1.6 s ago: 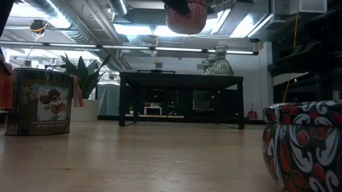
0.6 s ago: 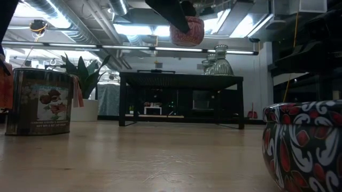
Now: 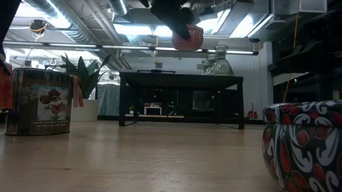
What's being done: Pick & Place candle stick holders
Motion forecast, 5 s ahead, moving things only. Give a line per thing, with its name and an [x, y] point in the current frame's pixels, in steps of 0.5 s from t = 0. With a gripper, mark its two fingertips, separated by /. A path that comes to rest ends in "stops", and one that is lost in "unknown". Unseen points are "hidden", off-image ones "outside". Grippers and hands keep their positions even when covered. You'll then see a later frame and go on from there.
pink patterned round candle tin: [188, 38] [187, 43] [185, 49] [182, 59] [180, 67] [181, 71] [182, 73] stops
robot's left gripper: [195, 46]/[188, 40] [193, 48]/[190, 42] [187, 55]/[187, 50] [184, 62]/[191, 57] [176, 71]/[188, 67] [179, 78]/[191, 74] [179, 77]/[191, 73] [180, 52]/[191, 47] [204, 6]/outside outside outside

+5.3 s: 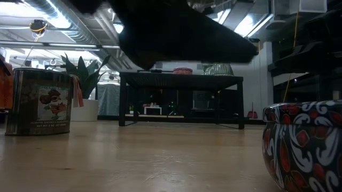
black floral round candle tin: [320, 150] [320, 150] [320, 150] [320, 150] [320, 150] hidden [319, 147] [312, 136] [308, 127] [289, 95] [261, 50]
robot's left gripper: [257, 49]/outside [256, 110]/[338, 76] [251, 130]/[307, 135] [266, 166]/outside [302, 173]/outside [319, 159]/outside [329, 154]/outside [325, 145]/outside [318, 134]/outside [306, 88]/outside [261, 34]/[286, 9]

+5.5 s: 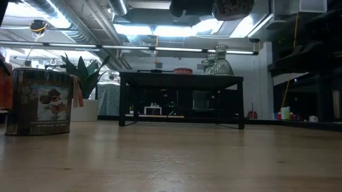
black floral round candle tin: [233, 5] [217, 13] [203, 23] [192, 51] [184, 66] stops
robot's left gripper: [230, 11]/outside [218, 25]/[238, 12] [198, 32]/[215, 22] [187, 57]/[200, 53] [182, 66]/[192, 61] [185, 64]/[194, 59] [186, 69]/[196, 65] [186, 69]/[196, 65] [185, 70]/[195, 67] [185, 68]/[196, 64] [192, 52]/[204, 49]

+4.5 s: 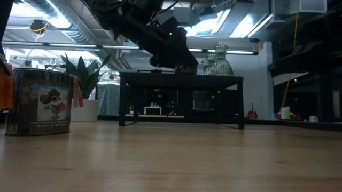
brown-labelled candle can with tag: [40, 102] [40, 102] [40, 102] [40, 102] [40, 102] [40, 102] [40, 102] [56, 103] [83, 105] [104, 105] [108, 105]
robot's left gripper: [185, 68]/[196, 64] [192, 52]/[204, 49] [201, 15]/[208, 12] [194, 10]/[192, 6] [158, 36]/[147, 32] [106, 64]/[96, 56] [57, 76]/[53, 64] [58, 83]/[51, 81] [90, 88]/[82, 87] [147, 71]/[139, 67] [119, 69]/[101, 64]

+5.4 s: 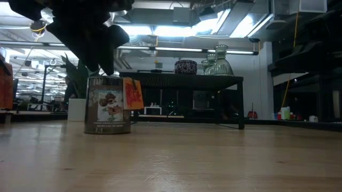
brown-labelled candle can with tag: [108, 105] [114, 106] [120, 106] [121, 98] [123, 90] [123, 84] [129, 56] [135, 35] [139, 38] [138, 49] hidden
robot's left gripper: [111, 74]/[96, 71] [113, 88]/[103, 88] [108, 90]/[108, 90] [108, 83]/[108, 83] [115, 59]/[115, 59] [115, 57]/[115, 57] [119, 25]/[119, 25] [126, 7]/[126, 7] [138, 8]/[138, 8] [148, 4]/[148, 4] [147, 9]/[147, 9]

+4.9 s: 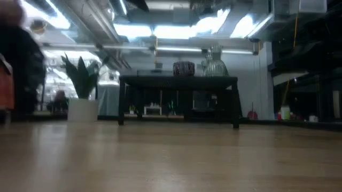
orange-labelled candle can with tag: [2, 93] [2, 93] [2, 93] [2, 93] [2, 93] [2, 93] [3, 95] [5, 97] [11, 99] [30, 101] [54, 103]
robot's left gripper: [148, 11]/[148, 11] [139, 9]/[139, 9] outside outside outside outside outside outside outside [17, 80]/[14, 80] [51, 86]/[43, 87]

